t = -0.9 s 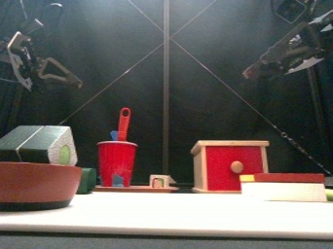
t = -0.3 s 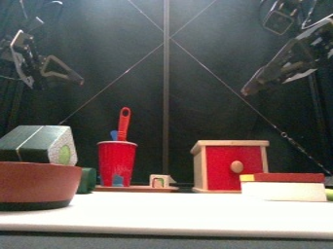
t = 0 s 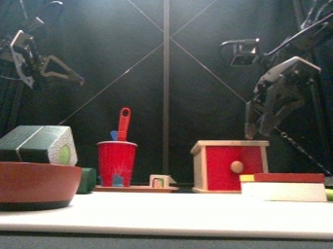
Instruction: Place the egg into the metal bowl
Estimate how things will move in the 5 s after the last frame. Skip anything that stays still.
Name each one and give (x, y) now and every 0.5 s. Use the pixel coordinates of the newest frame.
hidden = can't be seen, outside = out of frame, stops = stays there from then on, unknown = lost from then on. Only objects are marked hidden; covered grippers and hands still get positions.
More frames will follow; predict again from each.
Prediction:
yellow-topped toy egg sushi: (264, 186) (264, 186) (264, 186) (264, 186) (265, 186) (262, 182) (243, 164) (202, 131) (161, 98) (104, 113) (74, 124)
robot's left gripper: (70, 76) (70, 78) (70, 78) (70, 78) (70, 78) (70, 78) (70, 78) (70, 78) (70, 84) (60, 101) (58, 104)
robot's right gripper: (260, 123) (266, 154) (267, 161) (271, 168) (274, 177) (274, 177) (268, 168) (253, 141) (179, 90) (106, 114) (84, 120)

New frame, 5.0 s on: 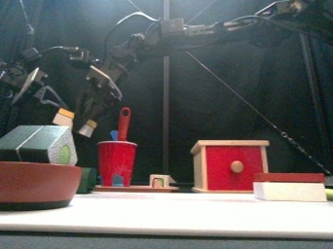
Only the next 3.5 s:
yellow-topped toy egg sushi: (74, 123) (68, 135) (61, 142) hidden hidden hidden hidden hidden
robot's left gripper: (58, 104) (57, 103) (56, 103) (56, 104) (56, 104) (61, 100) (68, 85) (68, 86)
robot's right gripper: (84, 119) (76, 130) (72, 134) (73, 136) (89, 100) (138, 80) (194, 83) (233, 81)

